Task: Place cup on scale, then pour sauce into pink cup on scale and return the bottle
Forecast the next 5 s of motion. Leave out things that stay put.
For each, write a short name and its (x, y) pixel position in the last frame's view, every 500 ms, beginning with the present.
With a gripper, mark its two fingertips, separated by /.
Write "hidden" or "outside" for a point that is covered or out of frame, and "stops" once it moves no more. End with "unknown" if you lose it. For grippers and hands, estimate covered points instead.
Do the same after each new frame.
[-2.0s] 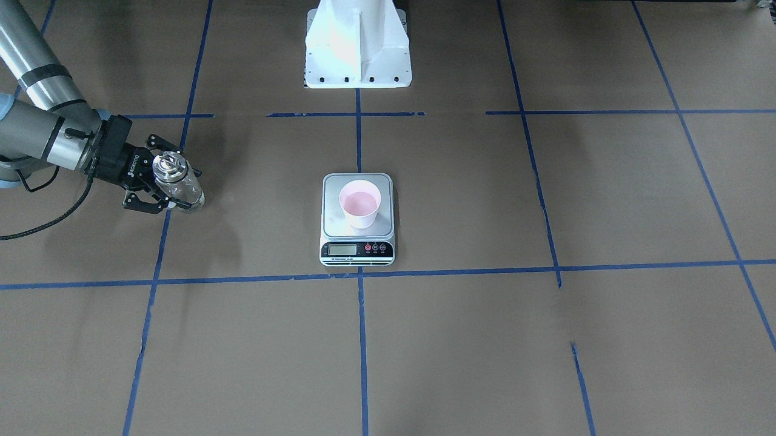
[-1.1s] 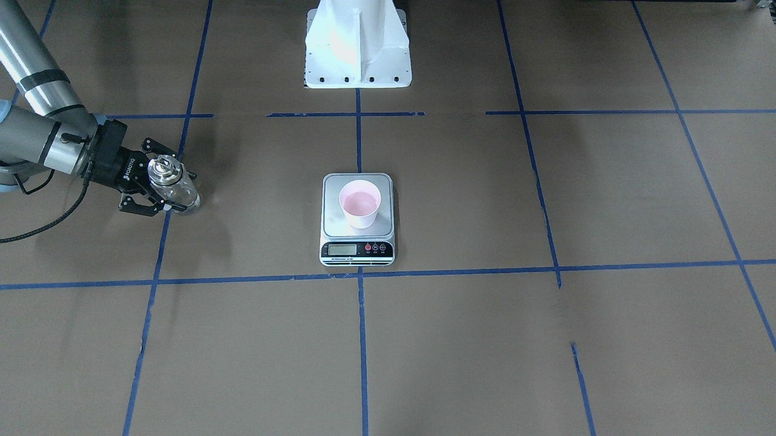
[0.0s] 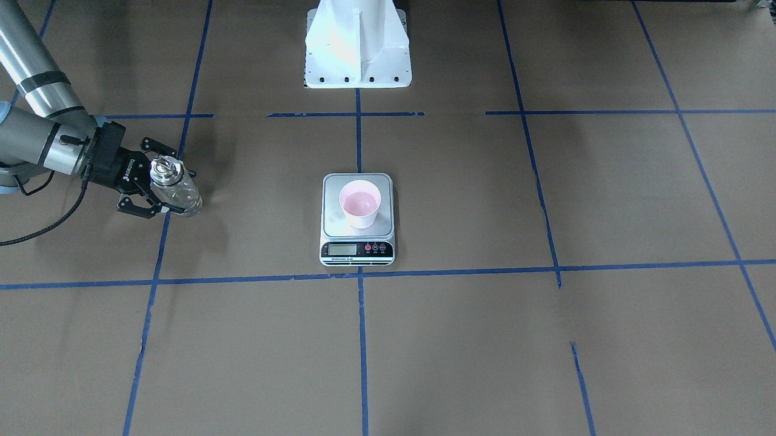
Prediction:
robot's right gripper: (195, 177)/(184, 210) (193, 172)/(179, 212) (183, 165)/(169, 205) (164, 163)/(148, 203) (131, 173)/(108, 212) (81, 207)/(45, 243) (7, 252)/outside outside outside outside outside

